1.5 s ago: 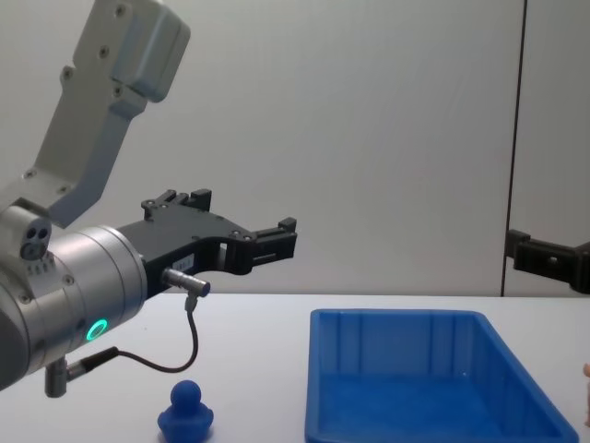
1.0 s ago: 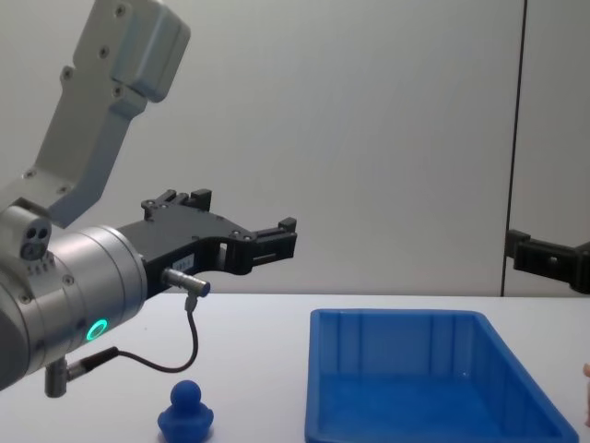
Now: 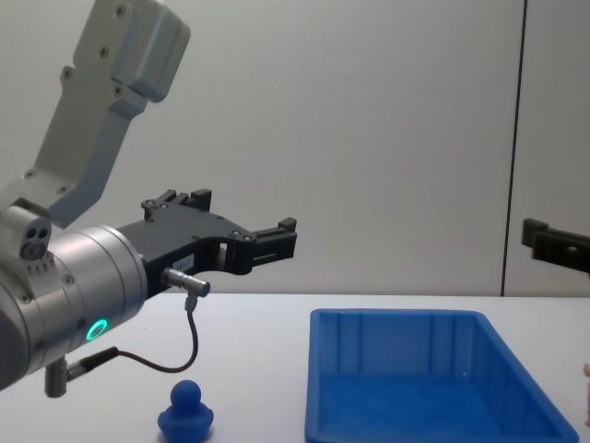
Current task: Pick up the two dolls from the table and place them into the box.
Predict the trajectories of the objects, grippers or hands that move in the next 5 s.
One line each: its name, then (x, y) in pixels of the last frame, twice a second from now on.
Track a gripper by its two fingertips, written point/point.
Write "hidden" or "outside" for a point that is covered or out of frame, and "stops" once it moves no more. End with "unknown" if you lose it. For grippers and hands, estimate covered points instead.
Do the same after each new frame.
robot's right gripper: (531, 236)/outside outside outside outside outside outside outside outside outside outside (550, 217)/(574, 212)

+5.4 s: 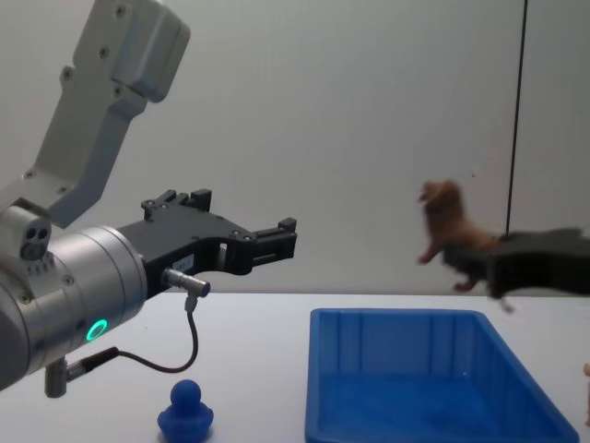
brown toy lion: (463, 239) (428, 306) (393, 373) (372, 413) (372, 413) (372, 413) (372, 413) (372, 413) (372, 413) (374, 415) (375, 417)
pink toy pig: (588, 395) (588, 395) (588, 395) (588, 395) (588, 395) (588, 395) (588, 382) (588, 367) (588, 351) (545, 364) (499, 377)
robot's right gripper: (452, 255)/(475, 248) (396, 301)/(437, 283) (413, 276)/(480, 251) (518, 282)/outside outside outside outside outside outside (568, 294)/outside (472, 262)/(499, 252)

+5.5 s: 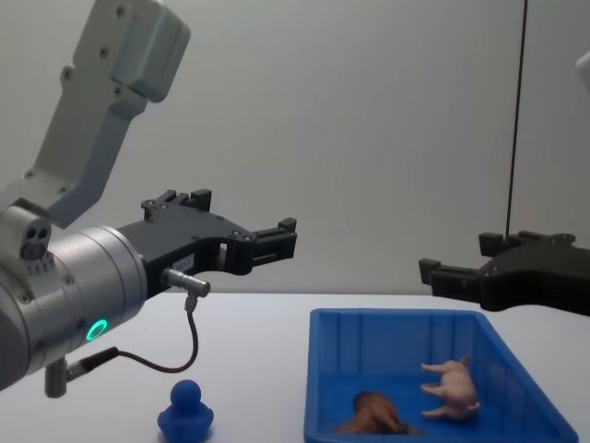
blue rubber duck: (185, 413) (185, 413) (185, 413) (185, 413) (185, 413) (185, 413) (185, 413) (185, 413) (189, 413) (197, 402) (247, 316)
robot's left gripper: (200, 200)/(278, 228) (200, 200)/(279, 228) (200, 201)/(278, 229) (177, 224)/(254, 253) (170, 271)/(243, 300) (178, 321)/(244, 350) (166, 371)/(229, 401) (154, 405)/(212, 433) (167, 418)/(201, 435) (179, 407)/(206, 421) (218, 313)/(240, 324)
robot's right gripper: (430, 274)/(484, 249) (462, 255)/(531, 224) (521, 264)/outside (539, 267)/outside (544, 268)/outside stops

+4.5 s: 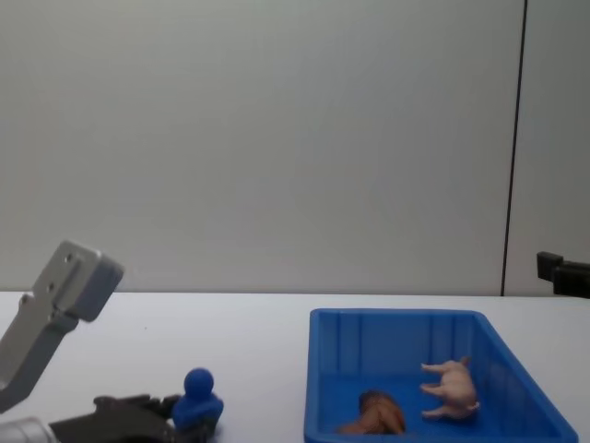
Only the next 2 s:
brown toy lion: (377, 419) (377, 419) (377, 419) (398, 422) (410, 425)
blue rubber duck: (197, 402) (247, 316) (310, 249) (334, 345) (348, 402)
robot's left gripper: (179, 407)/(206, 421) (218, 313)/(240, 324) (295, 258)/(313, 266) (329, 233)/(381, 256) (312, 205)/(382, 231)

